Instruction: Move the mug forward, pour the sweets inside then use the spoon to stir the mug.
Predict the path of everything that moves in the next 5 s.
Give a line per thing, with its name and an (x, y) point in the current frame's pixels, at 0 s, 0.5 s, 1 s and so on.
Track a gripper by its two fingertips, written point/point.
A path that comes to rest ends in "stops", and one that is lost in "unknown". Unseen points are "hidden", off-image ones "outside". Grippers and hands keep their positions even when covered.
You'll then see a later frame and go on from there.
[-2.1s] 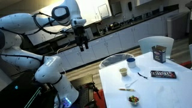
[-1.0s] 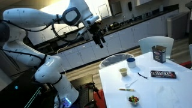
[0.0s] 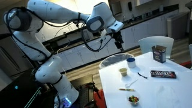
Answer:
white mug with blue interior: (131, 63) (131, 63) (131, 63) (131, 63) (131, 63) (131, 63) (131, 62) (131, 60) (128, 58) (120, 66) (114, 77)
gripper: (123, 50)/(123, 43) (133, 55)/(132, 48) (133, 58)/(132, 52) (133, 61)/(132, 56) (133, 66)/(131, 61) (133, 66)/(132, 64) (132, 65)/(132, 65) (132, 62)/(132, 61) (128, 60)/(128, 60) (117, 68)/(118, 67) (110, 79)/(110, 79)

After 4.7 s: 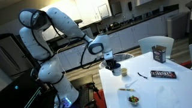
white mug with blue interior: (116, 69) (113, 80) (116, 86) (119, 91) stops
gripper: (114, 72)/(114, 71) (109, 82)/(109, 82) (109, 90)/(110, 89) (114, 93)/(114, 93) (113, 94)/(116, 93) (114, 89)/(120, 84) (114, 79)/(120, 71) (117, 78)/(124, 70) (125, 90)/(136, 82) (133, 94)/(145, 88) (137, 98)/(149, 94)

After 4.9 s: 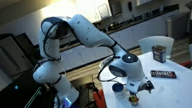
clear plastic cup of sweets: (133, 99) (136, 97) (139, 96) (139, 93) (133, 88) (128, 85) (126, 87) (125, 85) (121, 84) (113, 93) (114, 93)
gripper: (137, 97)/(149, 93) (140, 99)/(150, 96) (144, 97)/(147, 96) (145, 93)/(146, 93) (137, 84)/(138, 84) (131, 82)/(131, 82) (130, 84)/(131, 83) (130, 83)/(131, 82) (124, 80)/(124, 80) (116, 91)/(117, 91) (117, 91)/(117, 91)

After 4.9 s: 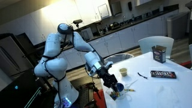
clear plastic cup of sweets: (113, 93) (116, 91) (120, 89) (123, 87) (123, 88) (122, 88) (122, 87) (121, 87) (121, 87) (121, 87) (122, 85)
gripper: (116, 91)/(117, 91) (118, 90)/(119, 89) (122, 86)/(123, 86) (125, 83)/(126, 83) (125, 84)/(125, 83) (125, 85)/(125, 85) (125, 83)/(125, 82) (124, 82)/(124, 81) (124, 83)/(124, 82) (124, 82)/(124, 82) (124, 79)/(124, 79)

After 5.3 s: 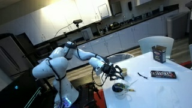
clear plastic cup of sweets: (122, 85) (123, 83) (124, 83) (125, 85) (125, 88) (126, 88) (129, 87) (131, 88) (129, 92) (127, 91) (127, 90)
gripper: (124, 79)/(124, 78) (125, 77)/(125, 76) (126, 77)/(126, 77) (128, 80)/(128, 79) (127, 83)/(127, 83) (129, 83)/(129, 82) (132, 82)/(133, 81) (134, 83)/(135, 83) (133, 89)/(134, 88) (129, 86)/(130, 86) (130, 86)/(130, 85)

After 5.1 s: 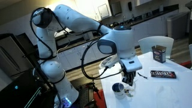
clear plastic cup of sweets: (127, 89) (136, 85) (142, 91) (147, 98) (148, 100) stops
gripper: (131, 86)/(131, 85) (138, 82)/(138, 81) (147, 90)/(147, 89) (151, 97)/(151, 96) (151, 99)/(153, 94) (150, 96)/(153, 86) (138, 77)/(136, 68) (135, 74)/(133, 67) (138, 71)/(132, 65) (138, 78)/(131, 73) (141, 81)/(133, 76)

